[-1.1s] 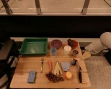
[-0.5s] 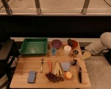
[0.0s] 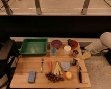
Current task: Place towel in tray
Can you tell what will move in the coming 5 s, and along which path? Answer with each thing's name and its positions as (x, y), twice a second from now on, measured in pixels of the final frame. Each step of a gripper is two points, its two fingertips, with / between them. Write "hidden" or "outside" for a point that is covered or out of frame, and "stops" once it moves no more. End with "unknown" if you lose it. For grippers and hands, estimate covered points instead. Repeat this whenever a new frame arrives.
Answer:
robot's right gripper: (82, 59)/(86, 49) (82, 59)/(86, 49) (82, 59)/(86, 49) (80, 60)/(83, 50) (73, 63)/(74, 52) (70, 64)/(70, 53) (67, 64)/(68, 54) (65, 66)/(66, 56) (65, 70)/(66, 60) (64, 71)/(65, 64) (64, 68)/(64, 67)

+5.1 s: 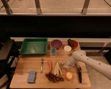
light blue-gray towel: (66, 66) (67, 67) (69, 59) (66, 49) (61, 40) (61, 40) (56, 38) (46, 38) (40, 39) (39, 41) (38, 42)
robot's right gripper: (64, 68)/(64, 67) (65, 67)/(65, 67) (68, 59)/(68, 58) (67, 45)/(67, 45) (60, 39)/(60, 39) (60, 39)/(60, 39) (56, 38)/(55, 37) (44, 37)/(44, 36) (38, 39)/(38, 39) (38, 43)/(36, 38) (38, 46)/(36, 37)

